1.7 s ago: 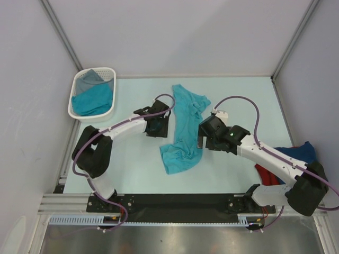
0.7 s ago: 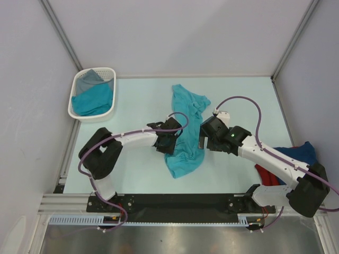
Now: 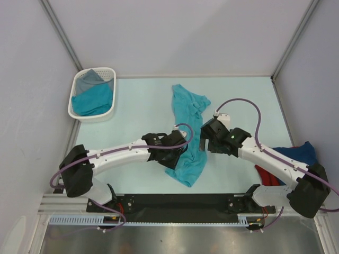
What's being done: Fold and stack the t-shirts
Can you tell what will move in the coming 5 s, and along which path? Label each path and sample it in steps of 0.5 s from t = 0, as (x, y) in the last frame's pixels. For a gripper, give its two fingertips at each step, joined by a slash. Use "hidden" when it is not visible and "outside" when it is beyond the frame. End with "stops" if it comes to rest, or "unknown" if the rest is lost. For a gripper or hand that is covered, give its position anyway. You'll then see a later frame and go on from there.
turquoise t-shirt: (188, 134) (188, 134) (188, 134) (188, 134) (188, 134) (188, 134) (188, 134) (188, 134) (188, 136) (192, 141) (193, 142)
robot's left gripper: (169, 164)/(174, 166) (168, 141)/(174, 143) (164, 151)/(169, 153) (164, 153)/(169, 154) (162, 155)/(168, 157) (162, 156)/(167, 157) (162, 156)/(167, 157) (161, 158)/(166, 159) (161, 158)/(166, 160) (162, 157)/(168, 159) (165, 150)/(171, 152)
robot's right gripper: (203, 147)/(222, 148) (201, 144)/(216, 145) (206, 174)/(219, 173) (195, 184)/(209, 181) (187, 179)/(201, 177) (193, 176)/(205, 175) (194, 178)/(206, 177) (192, 177)/(197, 177) (197, 181)/(197, 181) (211, 186)/(211, 186) (198, 176)/(215, 176)

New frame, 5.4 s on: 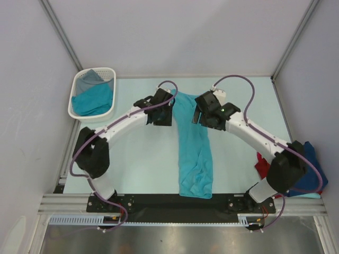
turquoise t-shirt: (193, 142) (193, 142) (193, 142) (193, 142) (192, 141) (190, 135) (190, 130) (190, 128) stops
robot's left gripper: (164, 124)/(171, 125) (175, 108)/(181, 108) (175, 106)/(181, 105) (179, 110)/(183, 110) (179, 109)/(179, 109) (174, 103)/(174, 103) (172, 101)/(172, 101) (172, 99)/(172, 98) (168, 95)/(172, 94) (172, 124)/(176, 124) (166, 144)/(169, 144)
robot's right gripper: (197, 121)/(212, 125) (199, 108)/(212, 110) (197, 108)/(205, 109) (199, 110)/(200, 110) (199, 108)/(199, 108) (195, 102)/(195, 102) (194, 99)/(194, 99) (198, 96)/(198, 96) (191, 91)/(204, 95) (192, 116)/(206, 117) (203, 139)/(208, 139)

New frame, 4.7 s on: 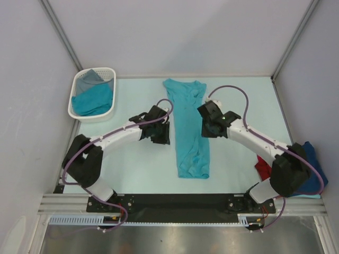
robot's left gripper: (166, 143)/(169, 143) (168, 149)/(174, 150) (169, 158)/(175, 159) (171, 159)/(177, 160) (174, 151)/(180, 151) (180, 147)/(185, 147) stops
robot's right gripper: (204, 134)/(207, 134) (195, 152)/(207, 151) (194, 170)/(203, 169) (185, 168)/(195, 167) (185, 173)/(195, 170) (185, 172)/(193, 170) (181, 168)/(188, 166) (179, 167)/(186, 165) (181, 166)/(185, 165) (185, 165)/(185, 165) (186, 165)/(186, 165)

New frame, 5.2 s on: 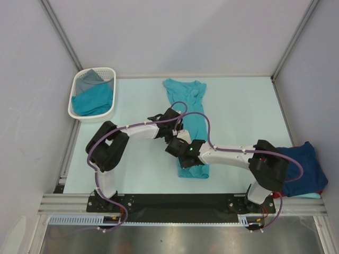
robot's left gripper: (178, 145)/(183, 145) (178, 145)/(183, 145) (179, 145)/(184, 145) (179, 145)/(184, 145) (179, 145)/(183, 145) (174, 149)/(179, 150) (172, 146)/(177, 146) (173, 144)/(179, 145) (178, 158)/(182, 160) (174, 165)/(178, 167) (176, 168)/(180, 171)
robot's right gripper: (187, 163)/(187, 163) (196, 162)/(196, 162) (202, 172)/(202, 172) (195, 171)/(205, 168) (197, 160)/(197, 160) (196, 171)/(196, 171) (193, 175)/(197, 174) (194, 142)/(201, 141) (197, 138)/(202, 138) (196, 136)/(200, 136) (197, 136)/(201, 136)

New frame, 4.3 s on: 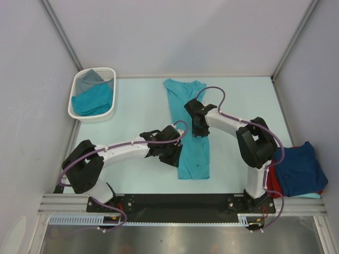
robot's left gripper: (173, 164)/(178, 166) (175, 168)/(180, 171) (181, 167)/(185, 169) (179, 174)/(183, 177) (179, 178)/(183, 180) (178, 179)/(178, 179) (169, 182)/(169, 182) stops
robot's right gripper: (197, 136)/(201, 136) (196, 136)/(200, 136) (197, 135)/(201, 135) (197, 135)/(201, 135) (198, 135)/(202, 135) (201, 128)/(209, 129) (211, 137)/(220, 138) (203, 165)/(212, 164) (204, 183)/(213, 181) (197, 188)/(205, 185) (195, 184)/(201, 183)

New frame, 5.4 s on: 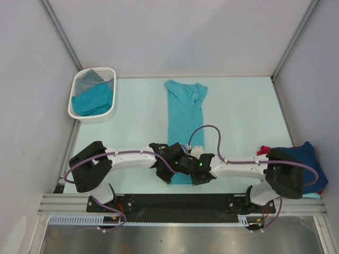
turquoise t-shirt: (185, 131) (185, 130) (185, 126) (185, 121) (186, 118) (186, 115) stops
robot's left gripper: (168, 183)/(168, 183) (168, 182)/(168, 182) (168, 169)/(168, 169) (166, 150)/(166, 150) (173, 132)/(173, 132) (176, 117)/(176, 117) (175, 119)/(175, 119) (173, 116)/(173, 116) (162, 118)/(165, 117) (168, 120)/(170, 120) (168, 116)/(170, 116)
robot's right gripper: (197, 181)/(201, 180) (201, 181)/(201, 181) (201, 169)/(201, 169) (202, 150)/(202, 150) (206, 136)/(206, 136) (201, 122)/(201, 122) (202, 120)/(202, 120) (196, 117)/(205, 117) (196, 131)/(205, 131) (194, 122)/(202, 122) (200, 115)/(207, 116)

